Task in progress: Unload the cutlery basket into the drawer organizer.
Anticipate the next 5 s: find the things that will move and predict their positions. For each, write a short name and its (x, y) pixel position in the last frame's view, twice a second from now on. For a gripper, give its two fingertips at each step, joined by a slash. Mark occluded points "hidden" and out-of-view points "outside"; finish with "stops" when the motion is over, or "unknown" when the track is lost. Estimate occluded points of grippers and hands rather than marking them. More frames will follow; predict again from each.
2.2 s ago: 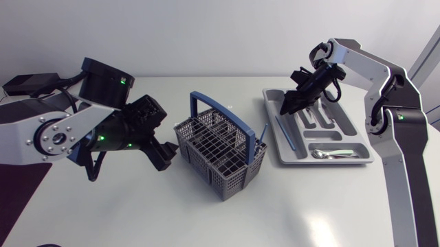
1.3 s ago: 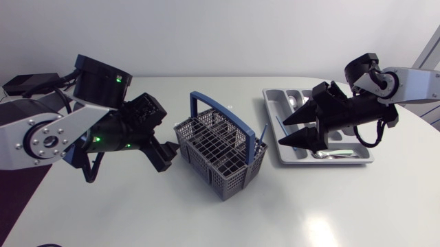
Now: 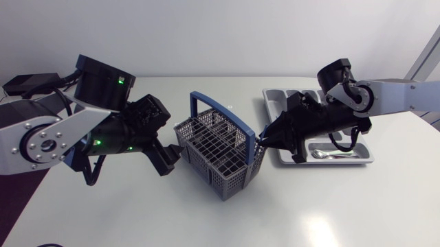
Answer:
blue chopstick: (256, 151) (257, 148) (277, 120) (308, 74) (302, 104) (296, 118) (288, 132) (284, 138) stops
robot's left gripper: (165, 128)/(183, 156) (166, 129)/(184, 156) (167, 129)/(185, 157) (166, 129)/(185, 157) (166, 130)/(184, 158) (167, 131)/(185, 159) (167, 131)/(185, 159) (165, 132)/(183, 160) (157, 121)/(177, 145) (168, 112)/(187, 132) (172, 113)/(191, 132)
robot's right gripper: (258, 146)/(259, 138) (259, 141)/(259, 141) (268, 119)/(268, 118) (309, 70)/(309, 70) (303, 98)/(303, 98) (295, 110)/(296, 110) (286, 118)/(287, 118) (280, 108)/(293, 103) (262, 138)/(274, 122) (266, 152)/(279, 135) (260, 159)/(273, 143)

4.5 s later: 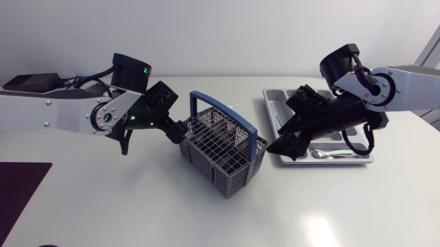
grey cutlery basket with blue handle: (221, 147) (221, 146) (214, 145) (205, 144) (200, 143) (203, 143) (205, 142) stops
robot's left gripper: (168, 112)/(187, 132) (172, 113)/(191, 132) (162, 121)/(181, 142) (149, 118)/(170, 141) (128, 125)/(150, 145) (142, 131)/(162, 151) (143, 125)/(163, 144) (140, 119)/(161, 139) (110, 97)/(140, 114) (88, 104)/(123, 119) (58, 109)/(99, 119)
robot's right gripper: (266, 152)/(279, 135) (260, 159)/(273, 143) (250, 140)/(263, 126) (246, 130)/(260, 116) (253, 143)/(268, 127) (243, 145)/(258, 128) (239, 145)/(254, 128) (243, 137)/(262, 117) (278, 109)/(307, 88) (331, 105)/(370, 93) (370, 117)/(419, 111)

